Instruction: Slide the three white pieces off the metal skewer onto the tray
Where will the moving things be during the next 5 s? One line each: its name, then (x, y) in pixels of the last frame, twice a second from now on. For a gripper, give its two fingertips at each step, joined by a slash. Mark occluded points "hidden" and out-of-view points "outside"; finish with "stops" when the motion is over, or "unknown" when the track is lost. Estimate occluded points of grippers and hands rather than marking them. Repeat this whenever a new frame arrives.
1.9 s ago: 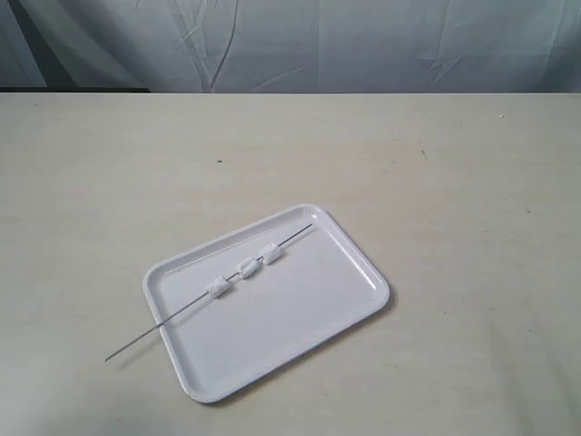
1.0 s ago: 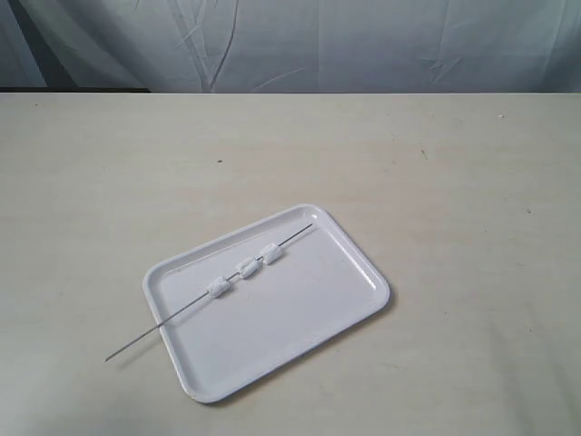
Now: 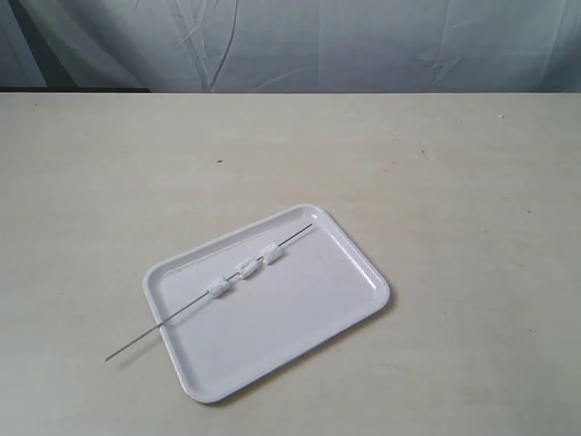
metal skewer: (209, 292) (209, 292) (209, 292) (209, 292) (209, 292) (209, 292) (209, 292) (214, 296) (201, 285) (194, 283) (200, 326)
white piece: (271, 253) (271, 253) (271, 253) (271, 253) (271, 253) (271, 253) (271, 253) (278, 258) (262, 241) (252, 221) (271, 287)
white piece: (249, 267) (249, 267) (249, 267) (249, 267) (249, 267) (249, 267) (249, 267) (255, 272) (240, 256) (233, 241) (248, 299)
white piece: (219, 287) (219, 287) (219, 287) (219, 287) (219, 287) (219, 287) (219, 287) (225, 290) (215, 276) (209, 269) (223, 314)
robot's left gripper: outside outside outside (64, 136)/(64, 136) (124, 307)/(140, 327) (129, 328)/(137, 353) (126, 335)/(137, 360) (136, 345)/(136, 346) (131, 348)/(132, 349) (130, 355)/(131, 356) (119, 376)/(120, 377)
robot's right gripper: outside outside outside outside (363, 104)/(396, 122) (323, 151)/(357, 163) (322, 152)/(356, 164) (322, 150)/(356, 162) (334, 189)/(367, 200) (296, 200)/(321, 219) (267, 232)/(295, 247)

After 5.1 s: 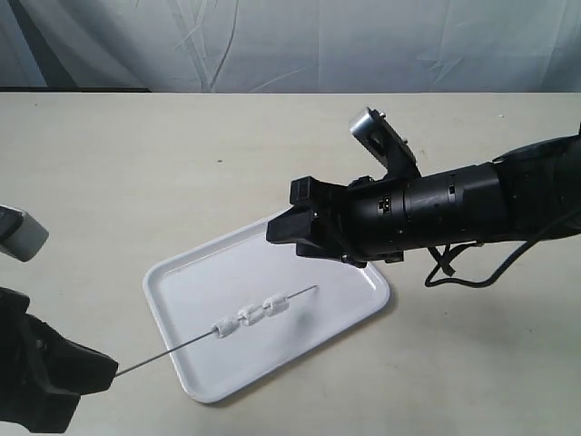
metal skewer: (202, 337) (196, 327) (195, 324) (195, 322) (192, 311) (195, 322) (195, 320) (194, 321) (197, 324) (187, 358) (175, 358)
white piece: (276, 304) (292, 285) hidden hidden hidden hidden hidden hidden hidden hidden hidden
white piece: (251, 314) (244, 305) (242, 303) (242, 298) (234, 282) (268, 284) (263, 285) hidden hidden (300, 274) (300, 276)
white piece: (226, 326) (225, 314) (224, 312) (222, 309) (216, 296) (251, 292) (246, 292) (246, 292) (245, 295) (281, 301) (279, 297)
robot's left gripper: (117, 374)/(118, 375) (113, 363)/(114, 364) (113, 360)/(114, 361) (112, 360)/(113, 361) (111, 363)/(112, 364) (111, 364)/(112, 365) (111, 362)/(113, 363) (111, 364)/(112, 365) (111, 379)/(113, 380) (89, 419)/(90, 420) (79, 424)/(81, 425)
robot's right gripper: (265, 232)/(294, 247) (254, 260)/(282, 279) (246, 312)/(277, 327) (243, 298)/(273, 314) (242, 274)/(272, 291) (242, 272)/(272, 289) (252, 277)/(265, 284) (256, 279)/(261, 282) (260, 280)/(263, 281) (291, 271)/(293, 272) (297, 268)/(300, 269)

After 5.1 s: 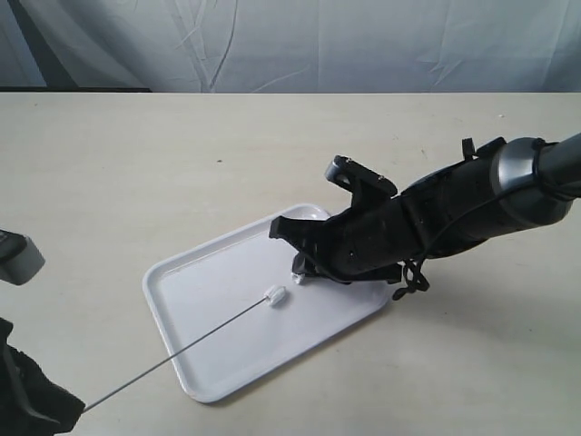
metal skewer: (172, 356) (174, 339) (177, 339) (182, 342) (218, 363) (232, 348) (231, 330) (220, 325) (215, 324) (216, 324) (223, 323)
white piece: (300, 276) (276, 287) hidden hidden hidden hidden (300, 246) stops
white piece: (276, 295) hidden hidden hidden hidden hidden hidden (232, 214) (220, 219) (212, 217) (212, 217)
robot's left gripper: (81, 417)/(82, 418) (89, 392)/(91, 392) (93, 388)/(94, 389) (97, 388)/(98, 388) (86, 422)/(88, 423) outside (94, 385)/(96, 385) (152, 378)/(180, 392) (192, 373)/(218, 383) (225, 361)/(244, 367) (229, 362)/(232, 363)
robot's right gripper: (288, 268)/(301, 273) (248, 277)/(276, 291) (257, 272)/(284, 287) (255, 283)/(279, 297) (259, 290)/(272, 298) (281, 274)/(287, 277) (242, 214)/(246, 216) (222, 224)/(226, 227) (210, 230)/(214, 232) (204, 226)/(208, 228) (204, 226)/(208, 228)

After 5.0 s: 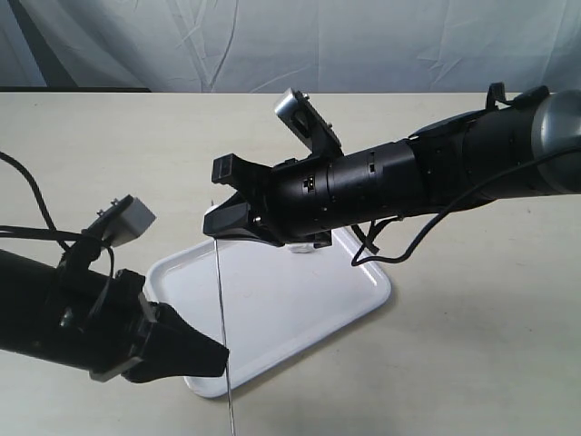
metal skewer: (223, 323) (221, 323) (222, 324) (217, 324) (214, 320) (210, 302) (209, 299) (199, 298) (193, 296) (185, 301) (171, 318)
white piece: (212, 217) (212, 217) (211, 217) (205, 218) (201, 212) (200, 184) (201, 177) (201, 176) (203, 172) (218, 171) (260, 194)
robot's left gripper: (229, 362)/(232, 363) (222, 363)/(225, 364) (222, 344)/(247, 348) (223, 338)/(248, 341) (224, 339)/(246, 341) (227, 313)/(248, 310) (227, 305)/(229, 305) (217, 318)/(219, 318) (203, 335)/(204, 335) (195, 375)/(197, 375) (186, 359)/(188, 359)
robot's right gripper: (204, 226)/(208, 228) (204, 226)/(208, 228) (204, 226)/(207, 227) (196, 228)/(200, 230) (194, 229)/(198, 230) (191, 187)/(194, 188) (193, 185)/(197, 186) (194, 187)/(197, 188) (203, 189)/(207, 190) (217, 110)/(220, 111) (248, 179)/(252, 179)

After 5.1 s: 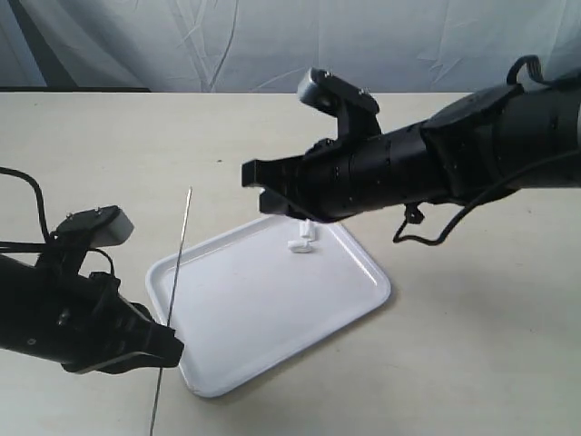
metal skewer: (169, 322) (191, 323) (202, 331) (203, 341) (199, 339) stops
white piece: (268, 198) hidden hidden (279, 281) stops
robot's left gripper: (179, 354)/(181, 354) (200, 349)/(201, 349) (187, 342)/(188, 342) (193, 339)/(203, 341) (171, 279)/(192, 288) outside outside outside outside outside outside
robot's right gripper: (260, 206)/(263, 206) (259, 265)/(262, 266) (246, 253)/(279, 260) (226, 213)/(262, 216) (261, 164)/(298, 154) (439, 139)/(482, 126) (482, 257)/(517, 234) (480, 261)/(514, 238) outside outside outside

